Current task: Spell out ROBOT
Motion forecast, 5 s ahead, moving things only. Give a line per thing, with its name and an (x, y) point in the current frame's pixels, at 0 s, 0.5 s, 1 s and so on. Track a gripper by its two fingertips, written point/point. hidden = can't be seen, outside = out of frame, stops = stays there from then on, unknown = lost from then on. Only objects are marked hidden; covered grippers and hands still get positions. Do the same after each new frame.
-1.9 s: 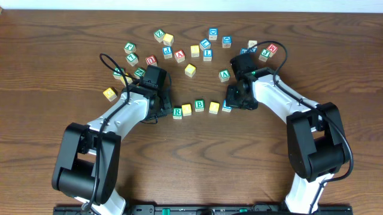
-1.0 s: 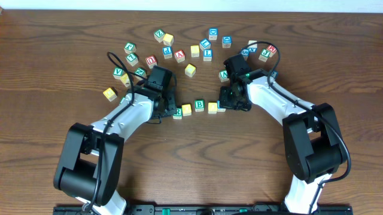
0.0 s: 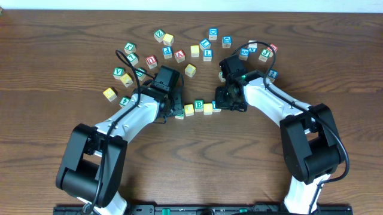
yellow O block: (189, 110) (190, 110) (191, 103) stops
yellow O block: (208, 109) (208, 109) (207, 107) (206, 106) hidden hidden hidden (211, 106) (213, 104) stops
robot's left gripper: (171, 108)/(172, 108) (175, 112)/(176, 112) (176, 108)/(177, 108) (169, 106)/(170, 106) (140, 87)/(141, 87) (124, 88)/(125, 88) stops
robot's right gripper: (222, 104)/(222, 104) (222, 104)/(222, 104) (223, 104)/(223, 104) (224, 104)/(226, 104) (211, 88)/(211, 88) (198, 106)/(198, 106) (200, 107)/(200, 107) (204, 107)/(204, 107) (203, 89)/(204, 89) (194, 87)/(194, 87) (197, 94)/(197, 94)

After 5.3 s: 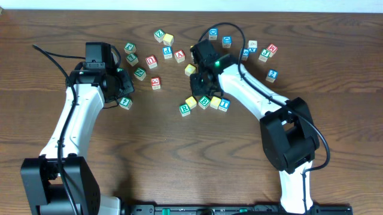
green B block: (204, 102) (204, 102) hidden hidden hidden (200, 96) (200, 95) (199, 96) (199, 99) (199, 100) hidden
robot's left gripper: (124, 88)/(125, 88) (124, 88)/(125, 87) (124, 88)/(125, 87) (124, 88)/(125, 88) (124, 88)/(125, 88) (124, 88)/(125, 88) (124, 88)/(125, 88) (124, 88)/(125, 88) (126, 88)/(127, 88) (123, 85)/(124, 84) (108, 85)/(109, 85)
robot's right gripper: (199, 89)/(199, 89) (202, 102)/(202, 102) (206, 106)/(206, 106) (208, 102)/(208, 102) (210, 98)/(210, 98) (206, 90)/(206, 90) (201, 87)/(201, 87) (201, 91)/(202, 91) (201, 93)/(202, 93) (187, 99)/(192, 96) (177, 120)/(179, 119)

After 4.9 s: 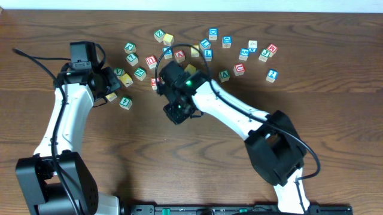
green R block: hidden hidden hidden hidden (182, 106) hidden hidden hidden (193, 102) stops
yellow O block: hidden hidden hidden (193, 103) (190, 104) hidden hidden hidden (202, 102) stops
robot's right gripper: (174, 118)/(177, 116) (182, 121)/(183, 120) (181, 113)/(183, 112) (175, 111)/(176, 110) (169, 103)/(171, 102) (178, 101)/(180, 101) (178, 102)/(183, 100) (211, 97)/(215, 97) (214, 111)/(216, 111) (218, 108)/(220, 108) (221, 104)/(222, 104)

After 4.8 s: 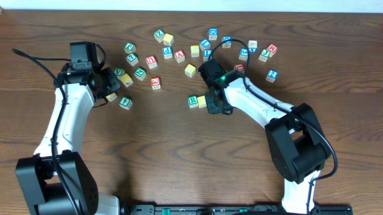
green R block: (193, 102) (193, 102) (193, 102) (193, 102) (193, 102) (193, 102) (193, 102) (192, 102) (191, 102) (184, 102) (184, 102)
yellow O block: (202, 102) (202, 102) (202, 102) (202, 102) (202, 102) (202, 102) (202, 102) (201, 102) (200, 102) (193, 103) (193, 103)
green B block: hidden hidden (210, 97) (210, 97) (210, 97) (210, 97) (210, 97) (210, 97) (208, 98) (202, 101) (202, 101)
yellow O block: hidden hidden hidden hidden (221, 97) (221, 97) (221, 97) (220, 97) (217, 98) (211, 102) (210, 102)
blue T block: hidden hidden hidden hidden (235, 97) (235, 97) (235, 97) (232, 97) (226, 98) (219, 101) (219, 102)
robot's left gripper: (108, 86)/(109, 85) (108, 86)/(109, 85) (108, 86)/(109, 85) (108, 86)/(109, 85) (126, 92)/(127, 91) (152, 100)/(153, 100) (154, 101)/(155, 100) (155, 101)/(156, 101) (161, 103)/(162, 103) (159, 100)/(160, 100) (161, 94)/(162, 94)
robot's right gripper: (219, 106)/(222, 105) (217, 109)/(219, 109) (230, 111)/(231, 110) (234, 105)/(234, 104) (254, 89)/(256, 89) (245, 95)/(247, 95) (241, 92)/(243, 92) (237, 96)/(238, 96) (231, 97)/(232, 97) (225, 102)/(227, 102) (228, 102)/(231, 102)

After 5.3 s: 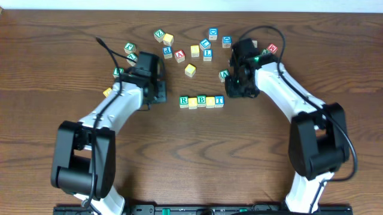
robot's left gripper: (153, 93)/(154, 93) (122, 76)/(123, 76) (121, 77)/(122, 77) (121, 77)/(122, 77) (122, 78)/(123, 77) (122, 78)/(123, 78) (122, 78)/(123, 78) (122, 78)/(123, 78) (123, 81)/(124, 81) stops
robot's right gripper: (231, 90)/(234, 90) (195, 97)/(198, 96) (187, 112)/(188, 112) (189, 111)/(190, 111) (189, 109)/(190, 109) (190, 108)/(192, 107) (192, 103)/(192, 103) (202, 89)/(202, 89) (207, 100)/(207, 100) (210, 110)/(210, 110) (212, 107)/(212, 107)

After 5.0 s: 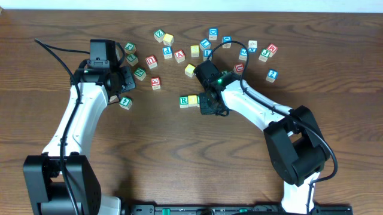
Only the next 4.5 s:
robot's left gripper: (123, 82)/(124, 82) (123, 82)/(124, 81) (123, 82)/(124, 82) (123, 82)/(124, 82) (101, 78)/(125, 72) (99, 83)/(129, 73) stops
robot's right gripper: (212, 107)/(212, 107) (216, 112)/(216, 112) (219, 107)/(219, 107) (219, 108)/(219, 108) (238, 90)/(246, 90) (271, 106)/(310, 107) (304, 121)/(347, 126) (324, 103)/(361, 119) (303, 112)/(333, 122) (294, 117)/(322, 126)

